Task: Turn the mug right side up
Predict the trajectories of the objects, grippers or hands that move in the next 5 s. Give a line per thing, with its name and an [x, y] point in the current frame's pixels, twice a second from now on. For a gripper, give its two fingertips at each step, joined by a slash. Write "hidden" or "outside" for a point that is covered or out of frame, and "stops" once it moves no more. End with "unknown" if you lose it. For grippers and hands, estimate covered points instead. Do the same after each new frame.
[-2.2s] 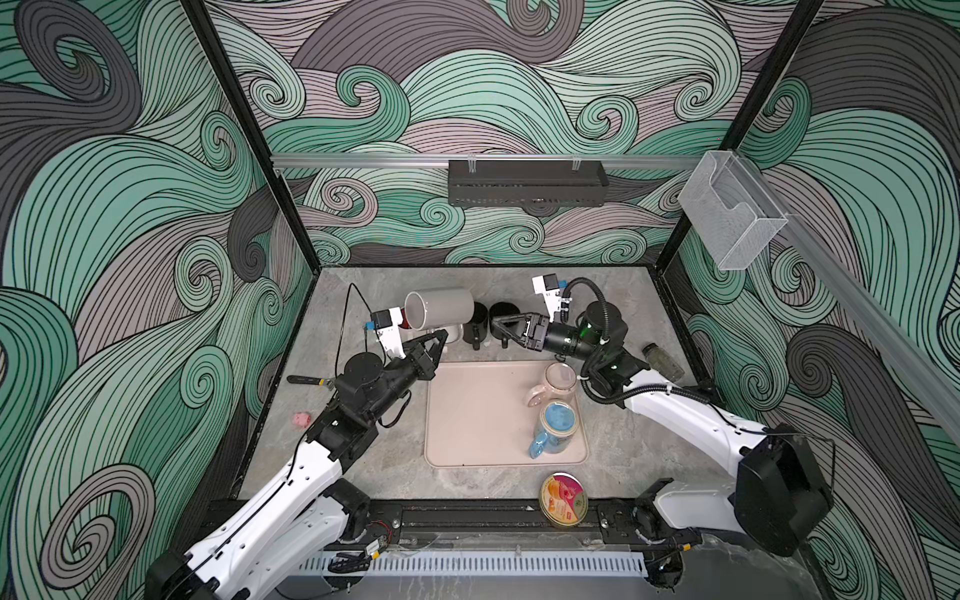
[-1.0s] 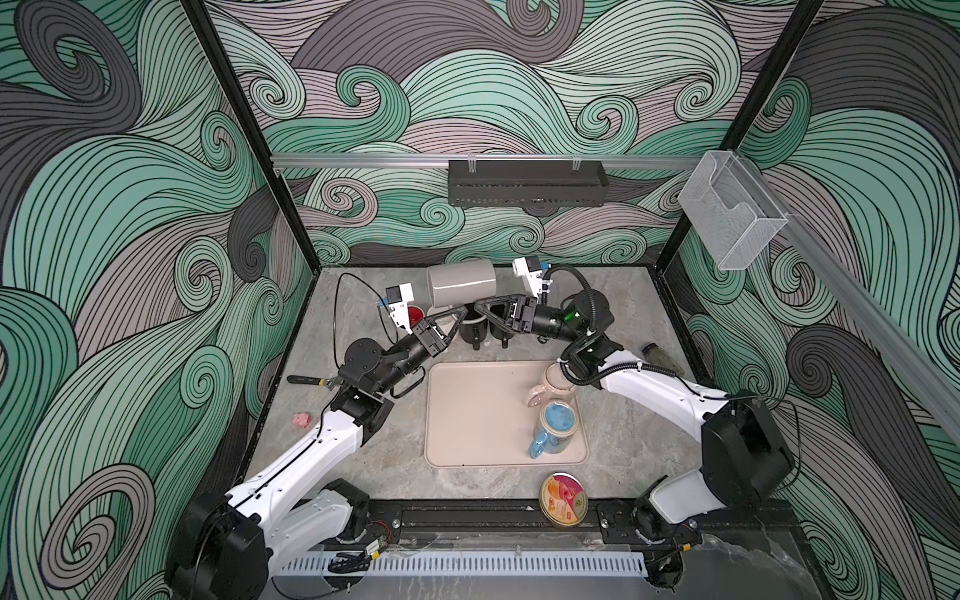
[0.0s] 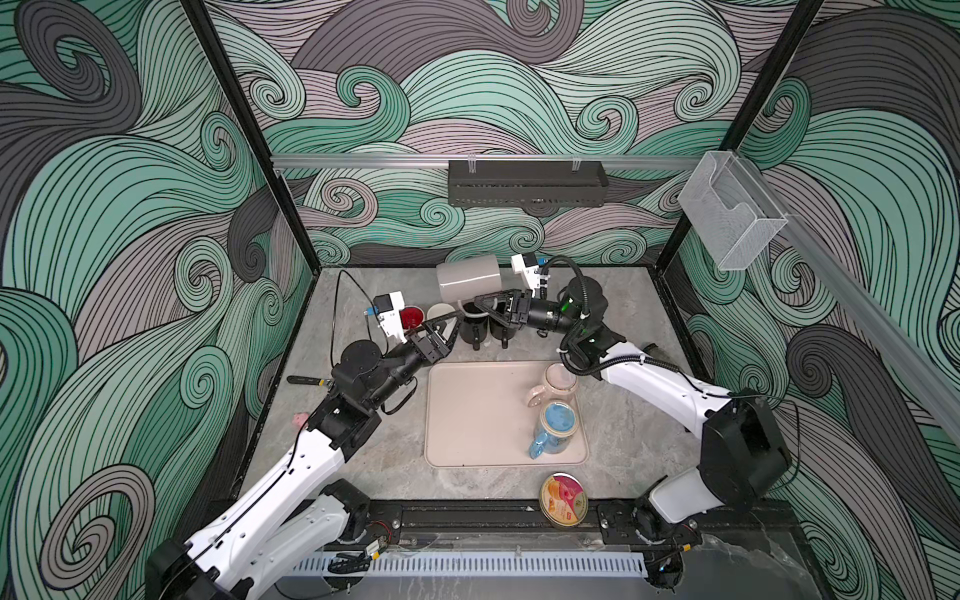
gray mug: [470, 280] [497, 288] [513, 295] [529, 302] [541, 308] [538, 313] [535, 320] stops
robot's left gripper: [445, 321]/[462, 313] [449, 338]/[485, 339] [442, 351]/[482, 357] [437, 350]/[478, 355] [439, 353]/[479, 358] [442, 355]/[482, 361] [443, 356]/[482, 361] stops
robot's right gripper: [476, 300]/[476, 301] [501, 307]/[504, 307] [540, 321]/[544, 321] [548, 320]/[552, 320] [542, 325]/[546, 324] [538, 329]/[542, 328] [536, 334]/[540, 334] [536, 338]/[540, 338] [534, 339]/[538, 339] [527, 333]/[537, 332] [533, 319]/[545, 318]

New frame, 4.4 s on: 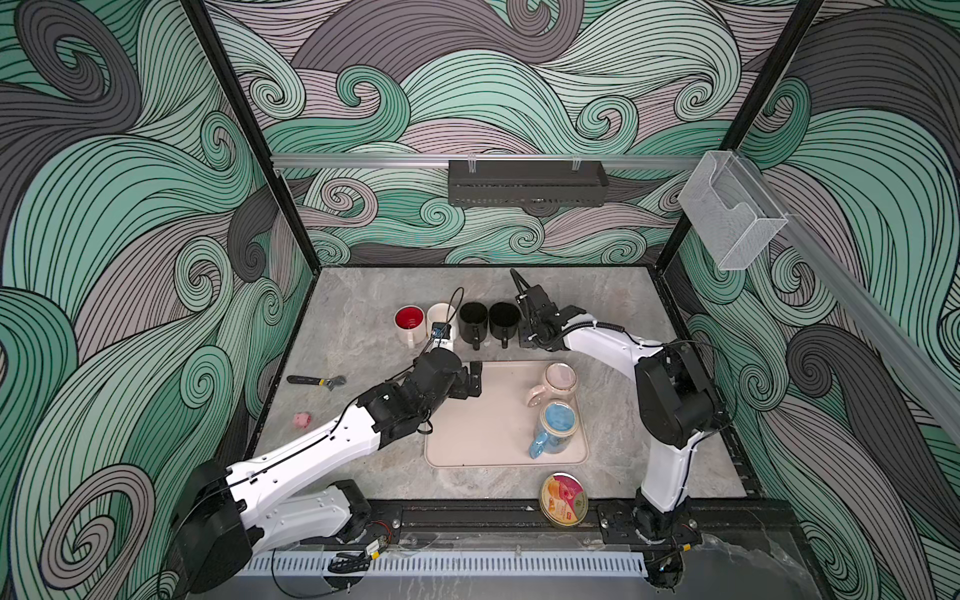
robot's left gripper: [442, 361]/[481, 365] [442, 361]/[481, 365] [449, 369]/[486, 377] [484, 389]/[516, 405] [502, 410]/[530, 432] [518, 419]/[542, 442] [530, 425]/[549, 445] [532, 429]/[547, 445] [535, 431]/[545, 443] [538, 434]/[543, 440] [528, 435]/[534, 441]
robot's right gripper: [527, 336]/[537, 335] [531, 319]/[543, 319] [526, 328]/[543, 326] [529, 330]/[548, 327] [543, 326]/[562, 326] [557, 328]/[574, 331] [569, 331]/[586, 336] [572, 334]/[589, 339] stops

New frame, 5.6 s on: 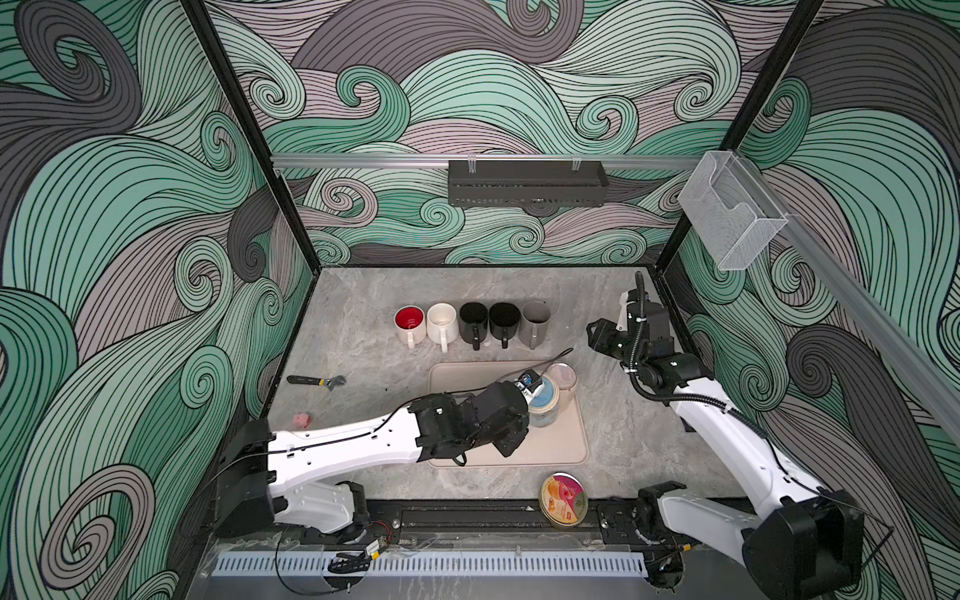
blue butterfly mug: [538, 400] [474, 334] [469, 305] [476, 285] [483, 283] [483, 279] [485, 279] [509, 286] [561, 294] [584, 302] [581, 310]
robot's left gripper: [518, 413]/[525, 419] [465, 357]/[471, 360] [466, 322]/[470, 322] [476, 308]/[477, 307] [485, 309]/[485, 308] [491, 308]/[492, 308] [494, 315]/[506, 314] [446, 342]/[477, 344] [436, 348]/[470, 350] [441, 352]/[474, 354] [443, 353]/[476, 355]
robot's right gripper: [588, 327]/[604, 333] [571, 321]/[582, 326] [535, 317]/[539, 319] [505, 318]/[505, 318] [494, 308]/[493, 310] [491, 299]/[490, 300] [491, 298]/[491, 299] [508, 299]/[510, 302] [565, 314]/[570, 316] [584, 314]/[591, 315] [576, 325]/[583, 326]

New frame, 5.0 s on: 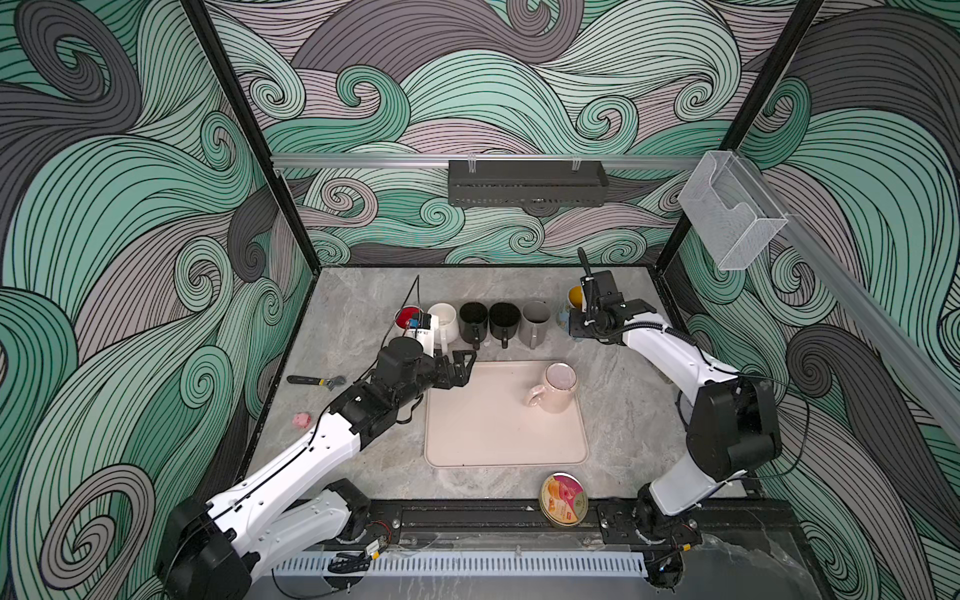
blue butterfly mug: [581, 310] [574, 318] [571, 321] stops
robot's left gripper: [443, 352]/[476, 355] [443, 352]/[476, 355] [444, 353]/[476, 354] [443, 354]/[476, 356] [443, 356]/[475, 358] [447, 360]/[479, 361] [453, 367]/[483, 370] [485, 371]/[513, 384] [504, 374]/[527, 388] [522, 380]/[542, 395] [529, 384]/[546, 398]
robot's right gripper: [576, 325]/[583, 326] [572, 333]/[578, 333] [566, 338]/[573, 338] [564, 339]/[570, 339] [562, 339]/[569, 339] [559, 328]/[571, 329] [567, 318]/[581, 319] [565, 323]/[579, 324] [565, 326]/[579, 327] [566, 332]/[580, 333] [570, 336]/[584, 337]

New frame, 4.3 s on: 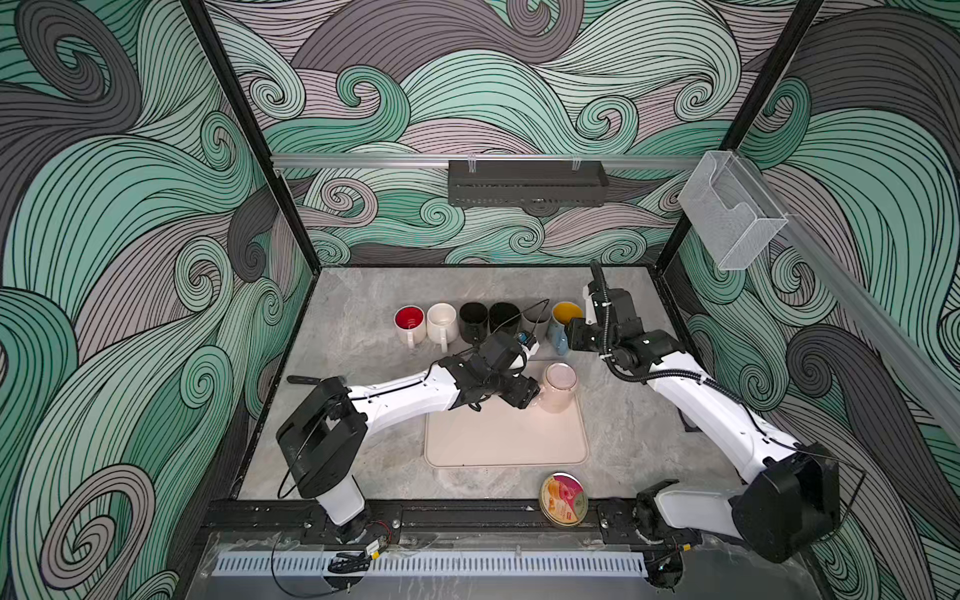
pink iridescent mug: [555, 387] [556, 387] [557, 387] [558, 385] [555, 382] [552, 379] [550, 379] [550, 378] [549, 377] [543, 366] [522, 326]
robot's left gripper: [517, 377]/[539, 392] [528, 383]/[546, 397] [530, 387]/[545, 400] [534, 387]/[545, 397] [538, 391]/[544, 397] [535, 389]/[540, 394] [528, 383]/[538, 392] [529, 381]/[536, 387] [531, 382]/[537, 387] [525, 381]/[531, 387] [501, 335]/[508, 339]
robot's right gripper: [565, 329]/[579, 330] [569, 335]/[583, 336] [571, 336]/[585, 338] [572, 338]/[585, 339] [571, 339]/[585, 340] [572, 339]/[585, 341] [571, 339]/[584, 340] [570, 338]/[583, 340] [570, 340]/[583, 342] [587, 334]/[601, 336] [576, 332]/[588, 334]

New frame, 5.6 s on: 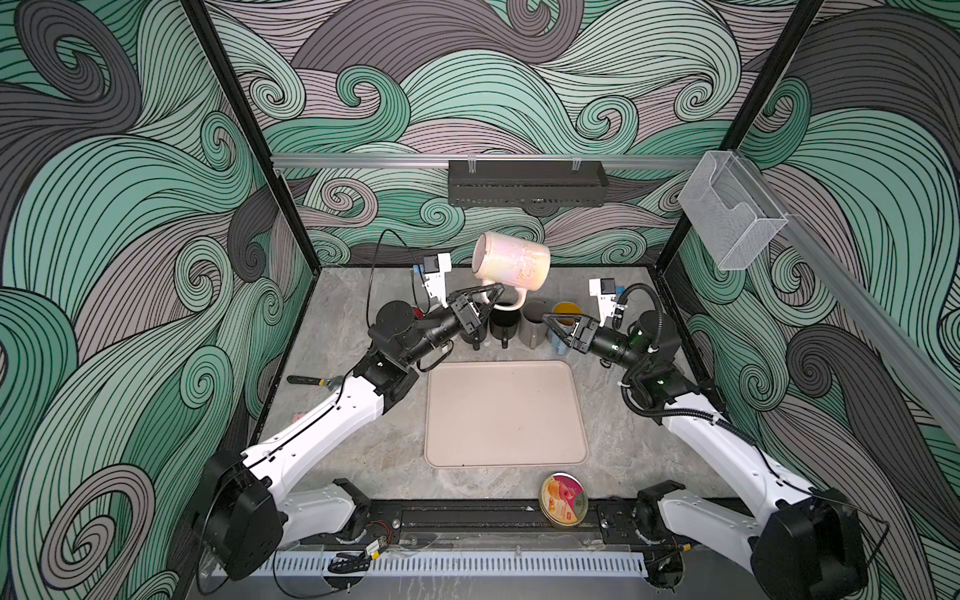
pink iridescent mug: [511, 264] [514, 253] [519, 256] [526, 256] [524, 255] [531, 263] [554, 281] [604, 294] [615, 299] [612, 305] [605, 312]
robot's left gripper: [498, 285]/[501, 286] [504, 276]/[505, 275] [509, 280]/[509, 279] [515, 283]/[515, 282] [520, 286]/[520, 285] [504, 296]/[519, 293] [453, 338]/[486, 344] [446, 340]/[481, 349] stops
robot's right gripper: [542, 317]/[546, 318] [542, 311]/[540, 305] [532, 300]/[531, 298] [525, 284]/[523, 284] [524, 279]/[523, 280] [523, 281]/[523, 282] [551, 302]/[556, 304] [601, 319]/[609, 320] [609, 320]/[616, 320] [606, 324]/[613, 326] [598, 331]/[605, 332]

